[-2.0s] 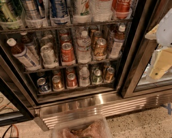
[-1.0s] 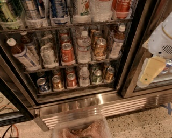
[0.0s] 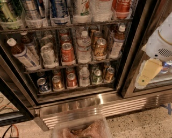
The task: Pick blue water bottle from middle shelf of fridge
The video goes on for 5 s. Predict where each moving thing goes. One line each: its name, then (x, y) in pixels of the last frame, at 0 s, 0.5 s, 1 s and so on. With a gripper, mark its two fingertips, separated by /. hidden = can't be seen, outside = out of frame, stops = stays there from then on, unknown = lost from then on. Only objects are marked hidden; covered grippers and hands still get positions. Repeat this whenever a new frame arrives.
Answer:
robot gripper: (138, 87)/(142, 49) (126, 89)/(139, 57) (115, 87)/(133, 63) (111, 86)/(129, 65) (106, 85)/(126, 67) (106, 80)/(122, 68) (109, 75)/(120, 67) (105, 76)/(120, 68) (103, 75)/(119, 68) (99, 71)/(115, 67) (102, 67)/(115, 64)

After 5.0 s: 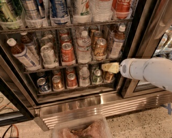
robot gripper: (102, 67)/(115, 64) (106, 63)/(119, 61) (108, 59)/(121, 58) (108, 56)/(120, 55) (103, 54)/(116, 53) (105, 52)/(118, 51) (107, 45)/(121, 44) (107, 43)/(121, 43) (107, 42)/(121, 42) (107, 42)/(121, 41) (108, 41)/(121, 41)

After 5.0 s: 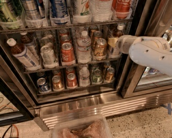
blue-labelled bottle with white cap: (116, 42) (117, 42) (117, 42) (117, 43) (117, 44) (118, 44) (118, 44) (117, 43) (116, 42) (113, 44) (118, 48)
second blue-labelled bottle with white cap: (113, 36) (113, 36) (113, 36) (113, 36) (113, 36) (113, 36) (113, 36) (113, 36) (113, 36) (114, 38) (117, 42)
robot gripper: (108, 41)/(121, 41) (109, 41)/(122, 41) (109, 42)/(122, 41) (109, 42)/(122, 42) (110, 43)/(123, 43) (111, 44)/(124, 44) (110, 44)/(123, 44) (110, 43)/(123, 43) (110, 42)/(123, 42) (105, 44)/(119, 43) (110, 46)/(124, 45)

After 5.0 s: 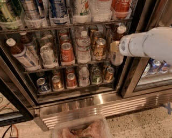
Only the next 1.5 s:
blue-labelled bottle with white cap: (118, 48) (116, 51) (115, 62) (113, 70)
robot gripper: (110, 46)/(124, 45) (109, 49)/(122, 48) (109, 58)/(122, 56) (107, 64)/(121, 62)

